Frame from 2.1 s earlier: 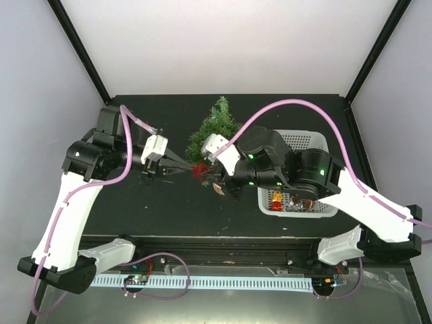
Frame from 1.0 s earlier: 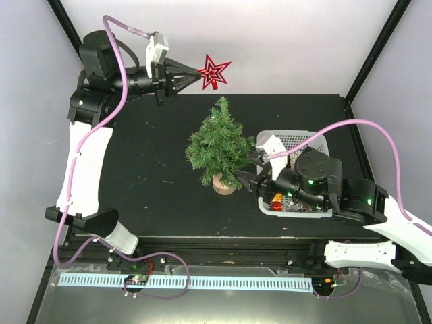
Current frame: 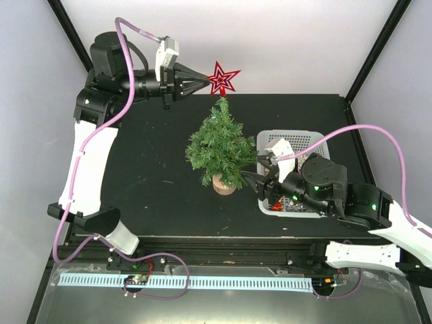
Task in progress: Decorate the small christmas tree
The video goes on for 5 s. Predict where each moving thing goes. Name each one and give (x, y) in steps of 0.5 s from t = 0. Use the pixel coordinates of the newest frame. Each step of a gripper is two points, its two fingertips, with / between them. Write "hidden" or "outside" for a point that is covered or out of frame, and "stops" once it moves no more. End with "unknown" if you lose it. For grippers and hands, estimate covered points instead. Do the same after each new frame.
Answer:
red star tree topper: (221, 79) (224, 83) (223, 86) (223, 90) stops
robot's left gripper: (209, 80)/(209, 81) (212, 84)/(212, 84) (212, 87)/(212, 88) (211, 92)/(211, 92) (214, 93)/(214, 93) (214, 92)/(214, 93) (213, 89)/(216, 100) (176, 103)/(184, 121) (162, 133)/(169, 141) (161, 128)/(169, 134) (162, 127)/(169, 134)
robot's right gripper: (242, 173)/(256, 159) (243, 175)/(258, 161) (247, 175)/(261, 161) (247, 176)/(261, 162) (249, 175)/(263, 161) (249, 175)/(263, 162) (249, 174)/(264, 160) (253, 167)/(272, 155) (277, 154)/(294, 156) (270, 159)/(283, 162) (271, 162)/(276, 163)

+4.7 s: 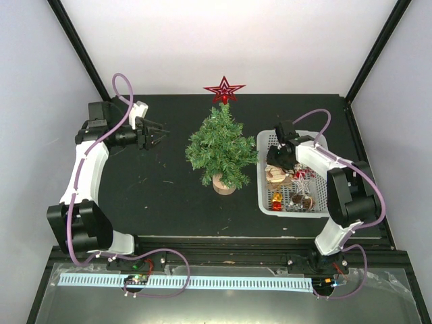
gold berry sprig: (291, 173) (291, 173) (291, 172) (292, 171) (293, 170) (291, 167) (286, 155) (270, 140) (253, 131) (242, 135) (238, 136)
robot's right gripper: (270, 161)/(278, 164) (272, 163)/(277, 164) (284, 158)/(295, 162) (294, 164)/(301, 167) (299, 164)/(299, 164) (304, 154)/(304, 154) (289, 142)/(289, 142) (279, 139)/(279, 139) (261, 125)/(261, 125) (249, 129)/(249, 129) (245, 129)/(245, 129)

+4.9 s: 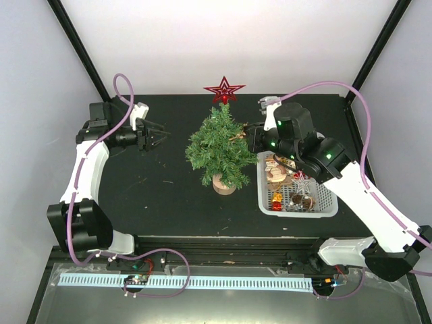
robot's right gripper: (245, 129)/(245, 129) (240, 129)/(240, 129) (239, 132)/(239, 132) (238, 131)/(245, 131) (255, 132)/(271, 132) (293, 157)/(306, 161) (302, 166)/(309, 171) (306, 165)/(313, 170) stops

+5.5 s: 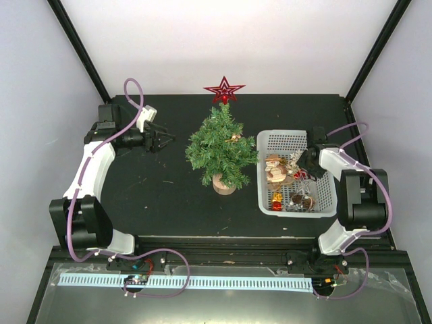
red berry sprig: (304, 174) (304, 174) (302, 174) (298, 176) (298, 177) (297, 178) hidden (294, 181) (294, 180) (295, 182) (296, 185)
robot's right gripper: (307, 167)/(311, 170) (308, 168)/(309, 168) (313, 163)/(313, 163) (278, 164)/(278, 164) (283, 167)/(283, 167) (286, 174)/(286, 174) (280, 183)/(280, 183) (289, 179)/(290, 179) (281, 168)/(282, 168) (288, 169)/(289, 169) (298, 184)/(298, 184)

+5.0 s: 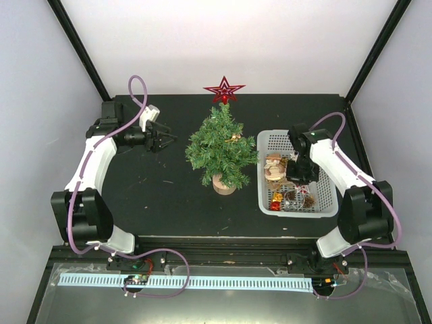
snowman ornament with orange hat: (274, 167) (273, 167) (273, 167) (273, 167) (274, 168) (274, 168) (274, 168) (274, 168) (276, 167) (279, 163) (288, 159)
red berry sprig: (297, 184) (281, 189) (273, 187) (276, 199) (273, 203) (270, 202) stops
robot's left gripper: (170, 131)/(177, 139) (171, 132)/(177, 141) (174, 142)/(175, 158) (180, 154)/(179, 173) (182, 159)/(181, 180) (186, 161)/(184, 182) (187, 155)/(187, 174) (170, 134)/(178, 146) stops
robot's right gripper: (297, 184)/(298, 184) (275, 187)/(275, 187) (271, 183)/(271, 183) (278, 193)/(278, 193) (275, 201)/(276, 201) (278, 208)/(284, 211) (286, 186)/(294, 188) (274, 164)/(280, 167) (274, 158)/(280, 161) (277, 160)/(277, 160) (286, 150)/(286, 150)

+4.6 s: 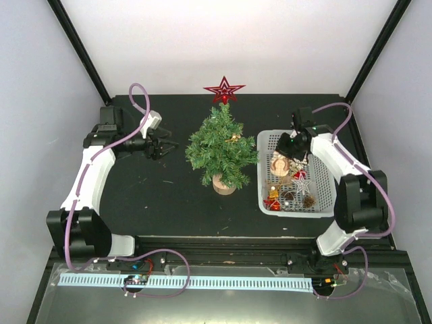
snowman ornament with orange hat: (280, 163) (290, 160) (284, 168) (267, 181) (263, 185) (255, 171) (248, 162) (245, 162) (244, 197) (242, 231) (242, 231)
robot's left gripper: (170, 134)/(178, 146) (169, 133)/(178, 147) (174, 136)/(181, 152) (176, 137)/(183, 153) (178, 139)/(184, 155) (179, 140)/(185, 156) (179, 141)/(185, 156) stops
robot's right gripper: (280, 152)/(280, 152) (291, 149)/(291, 149) (286, 156)/(286, 156) (268, 171)/(268, 171) (263, 175)/(263, 175) (254, 158)/(254, 158) (248, 149)/(248, 149) (244, 146)/(244, 146) (246, 153)/(246, 153) (245, 182)/(246, 181) (244, 239)/(250, 236)

